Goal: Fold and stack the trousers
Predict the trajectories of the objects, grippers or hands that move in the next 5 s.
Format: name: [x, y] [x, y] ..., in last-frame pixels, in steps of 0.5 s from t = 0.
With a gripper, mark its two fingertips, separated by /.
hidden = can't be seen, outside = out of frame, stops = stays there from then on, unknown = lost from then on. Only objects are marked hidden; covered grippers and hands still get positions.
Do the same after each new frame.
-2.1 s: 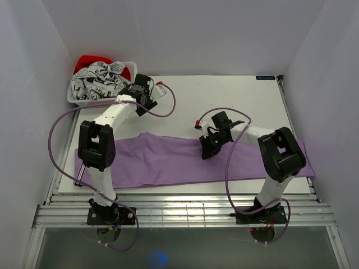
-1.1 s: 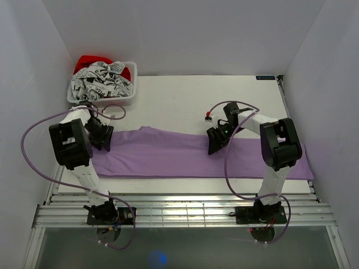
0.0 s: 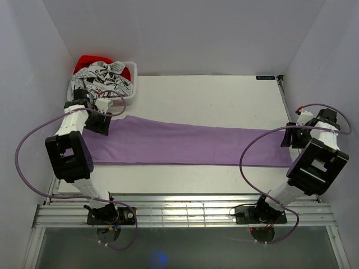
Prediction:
purple trousers: [177, 142] [177, 142] [177, 142] [185, 146] [171, 145] [165, 145] [161, 145] [158, 146] stops
robot's left gripper: [98, 131]/[108, 134] [103, 132]/[113, 136] [103, 132]/[113, 135] [101, 132]/[117, 136] [108, 130]/[123, 131] [105, 133]/[120, 131] [103, 135]/[118, 132] [104, 137]/[118, 134] [105, 139]/[119, 136] [109, 138]/[122, 135] [143, 130]/[153, 131]
robot's right gripper: [281, 145]/[291, 147] [283, 156]/[292, 157] [276, 154]/[276, 154] [299, 149]/[299, 149] [268, 130]/[268, 130] [223, 126]/[223, 126] [202, 130]/[202, 130] [186, 139]/[186, 139] [180, 145]/[180, 145] [174, 146]/[179, 145] [195, 131]/[201, 128]

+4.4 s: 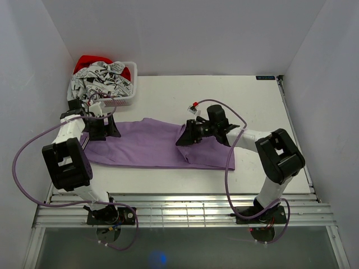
robot's left gripper: [106, 139]/[120, 136] [138, 129]/[147, 130] [164, 128]/[177, 127] [173, 136]/[178, 136] [178, 129]/[178, 129] [158, 126]/[167, 128] [172, 127]/[185, 136] [182, 133]/[174, 151] [194, 151]/[178, 161] [182, 161]/[173, 164] [181, 157]/[176, 160]
robot's right gripper: [175, 144]/[178, 143] [188, 136]/[194, 133] [220, 142]/[231, 140] [225, 148]/[232, 147] [228, 147]/[230, 147] [222, 148]/[230, 148] [225, 149]/[232, 150] [227, 152]/[234, 152] [227, 154]/[232, 155] stops

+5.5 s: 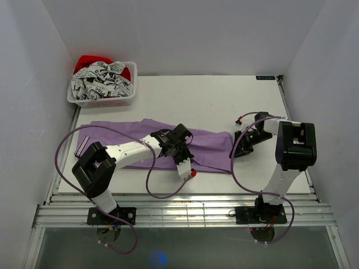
robot's left gripper: [187, 152]/[187, 152] [180, 167]/[175, 172] [164, 129]/[171, 143] [160, 149]/[172, 144] [162, 157]/[171, 150] [168, 141]/[168, 141] [165, 133]/[166, 133] [153, 138]/[163, 136] [156, 146]/[165, 144] [159, 150]/[164, 148] [158, 150]/[164, 148]

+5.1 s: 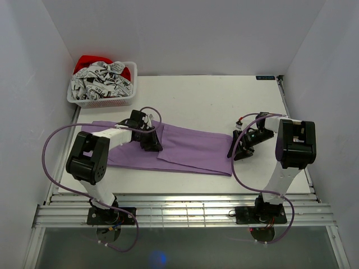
purple trousers: [155, 147] [156, 149] [156, 149] [155, 149] [156, 148] [161, 147] [170, 145] [177, 144] [171, 142] [164, 141] [158, 142]
robot's left gripper: [159, 150]/[162, 149] [162, 151]/[162, 151] [161, 155]/[161, 155] [159, 154]/[159, 154] [146, 143]/[157, 140] [90, 129]/[102, 122] [101, 143]/[109, 140] [114, 147]/[118, 145] [122, 148]/[122, 148] [125, 148]/[125, 148] [126, 149]/[126, 149]
robot's right gripper: [227, 157]/[234, 160] [227, 157]/[234, 160] [227, 157]/[234, 160] [227, 157]/[234, 160] [227, 158]/[230, 160] [246, 151]/[246, 151] [259, 137]/[259, 137] [228, 123]/[228, 123] [190, 120]/[190, 120] [156, 118]/[156, 118] [130, 125]/[130, 125]

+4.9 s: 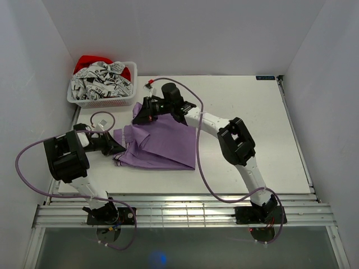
robot's left gripper: [126, 149]/[126, 149] [126, 149]/[126, 149] [127, 149]/[127, 149] [124, 150]/[126, 148] [109, 146]/[114, 141] [106, 134]/[111, 132] [127, 143]/[130, 140] [120, 149]/[122, 145] [119, 145]/[120, 142] [124, 157]/[125, 153] [122, 133]/[122, 131]
robot's right gripper: [133, 122]/[133, 122] [121, 135]/[121, 135] [116, 138]/[116, 138] [117, 142]/[117, 142] [118, 140]/[121, 141] [125, 135]/[131, 136] [169, 134]/[173, 131] [173, 164]/[176, 162] [171, 160]/[174, 158] [180, 159]/[183, 158] [167, 125]/[168, 122]

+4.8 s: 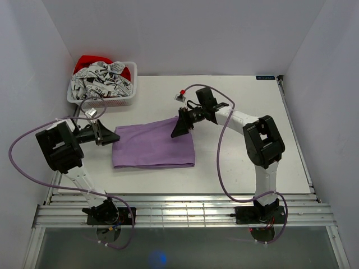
purple trousers: [154, 144] [155, 142] [155, 141] [155, 141] [156, 140] [165, 134] [199, 118] [232, 102] [251, 91] [255, 87] [255, 87]
robot's left gripper: [120, 138]/[120, 136] [123, 138]/[124, 135] [115, 117]/[118, 115] [86, 96]/[102, 95] [95, 112]/[107, 106] [90, 117]/[103, 112] [94, 110]/[104, 102] [97, 108]/[108, 103] [96, 110]/[108, 106] [97, 109]/[109, 105] [95, 100]/[110, 101]
robot's right gripper: [171, 136]/[172, 133] [173, 124]/[176, 125] [184, 110]/[191, 107] [174, 146]/[178, 128] [149, 165]/[150, 149] [164, 154]/[167, 145] [216, 141]/[218, 139] [236, 122]/[238, 121] [248, 104]/[250, 102] [249, 106]/[258, 97] [250, 103]/[263, 91]

